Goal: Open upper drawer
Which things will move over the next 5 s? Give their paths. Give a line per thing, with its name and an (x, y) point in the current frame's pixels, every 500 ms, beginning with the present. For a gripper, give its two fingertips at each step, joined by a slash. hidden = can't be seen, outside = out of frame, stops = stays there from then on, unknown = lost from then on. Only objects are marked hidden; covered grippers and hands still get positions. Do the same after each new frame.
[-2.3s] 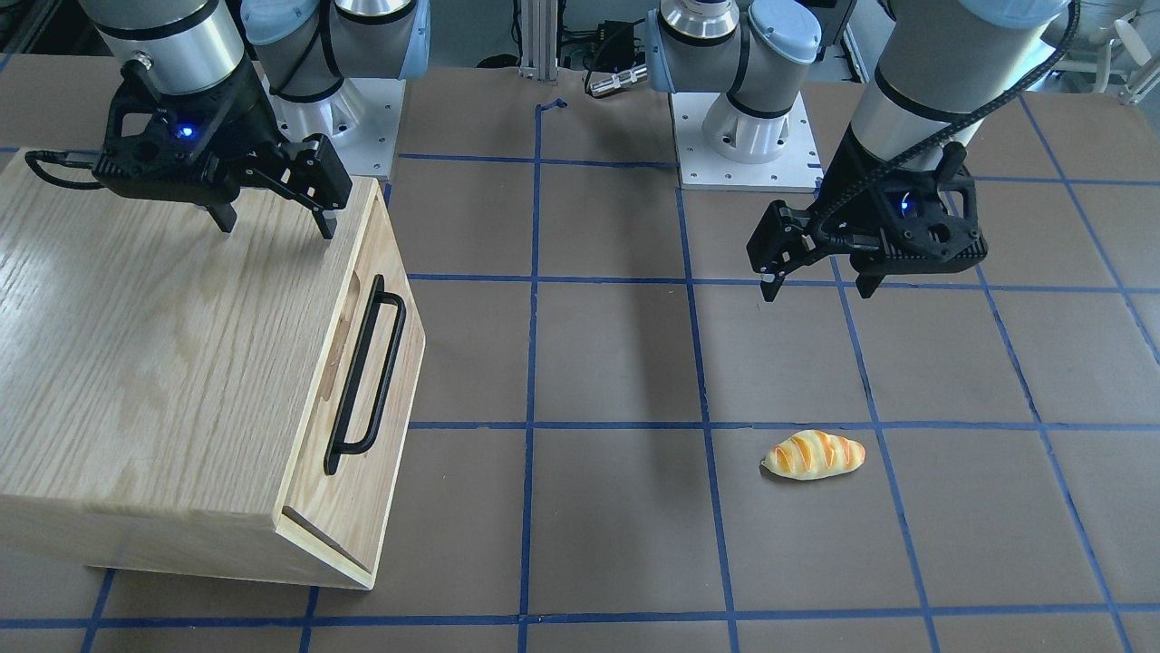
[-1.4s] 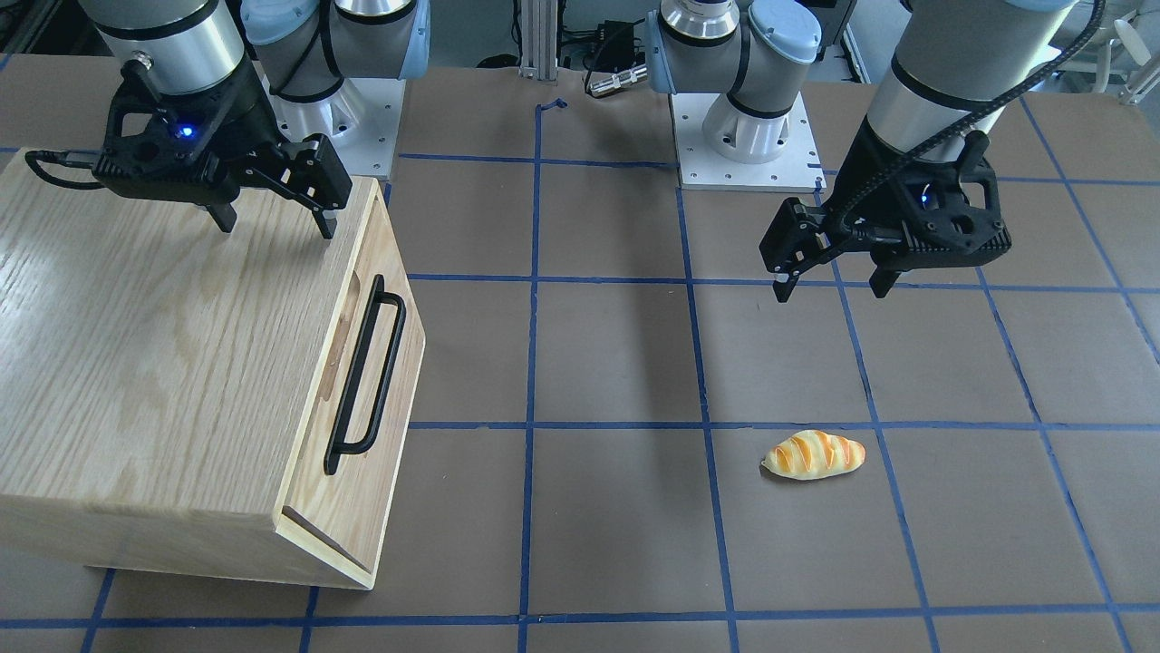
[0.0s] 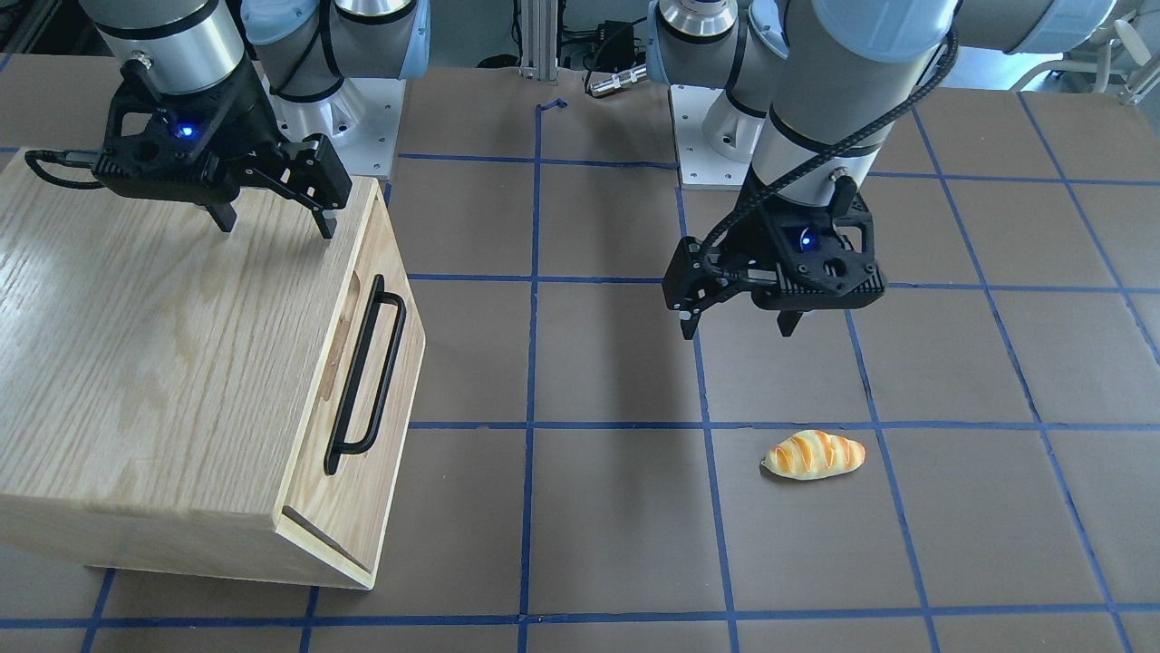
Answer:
robot's left gripper: (778, 328)/(689, 331) (677, 350)/(589, 352) (574, 368)/(485, 372) (524, 375)/(435, 376) (499, 367)/(410, 364) (484, 359)/(396, 354) (481, 361)/(393, 355) stops

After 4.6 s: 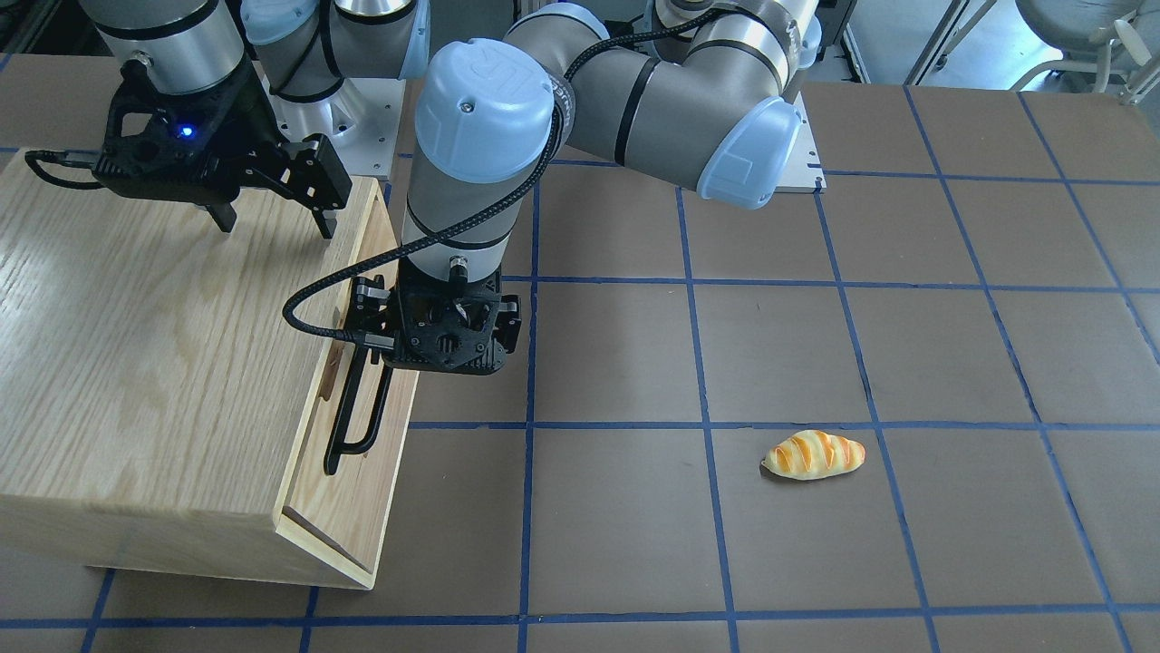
wooden upper drawer with black handle: (207, 357) (212, 358) (221, 360) (234, 361) (248, 362) (266, 364) (286, 366) (308, 368) (333, 371) (352, 372) (367, 373)
robot's left gripper: (470, 360)/(381, 352) (474, 365)/(386, 359) (491, 371)/(404, 367) (503, 374)/(416, 373) (513, 374)/(425, 373) (526, 380)/(439, 381) (544, 390)/(457, 392) (562, 399)/(474, 401) (590, 404)/(504, 409) (616, 413)/(530, 420) (630, 412)/(544, 421)

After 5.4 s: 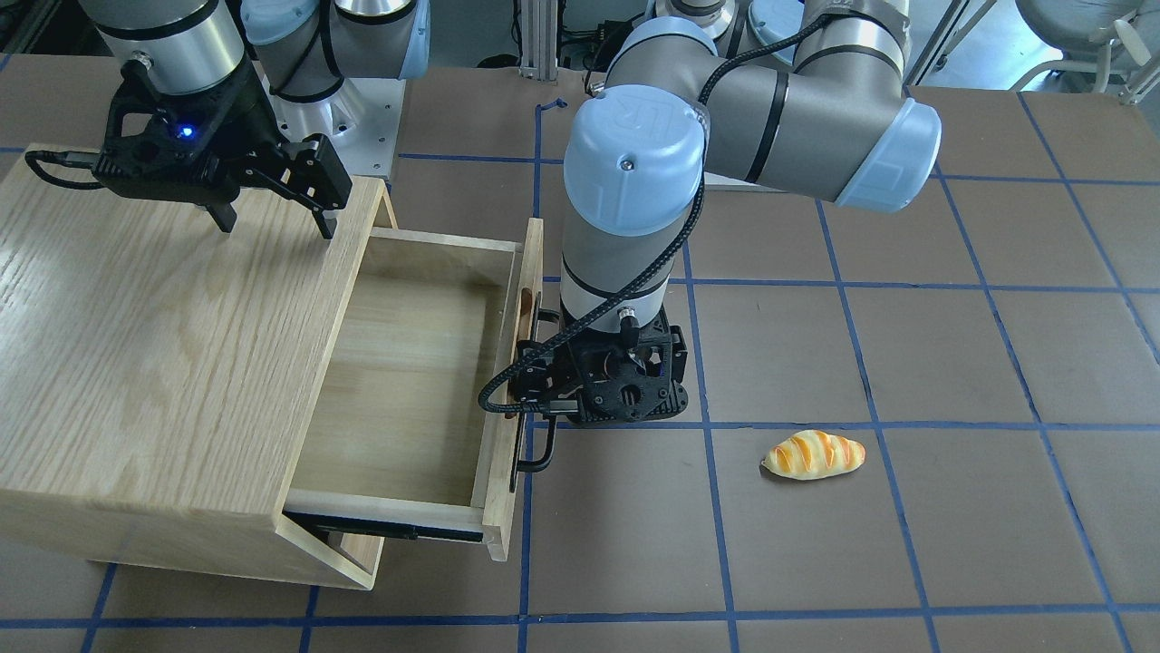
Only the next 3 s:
robot's left gripper: (636, 398)/(550, 408) (640, 385)/(553, 395) (653, 370)/(563, 380) (730, 351)/(636, 361) (844, 338)/(746, 344) (887, 321)/(791, 323) (879, 299)/(786, 301)

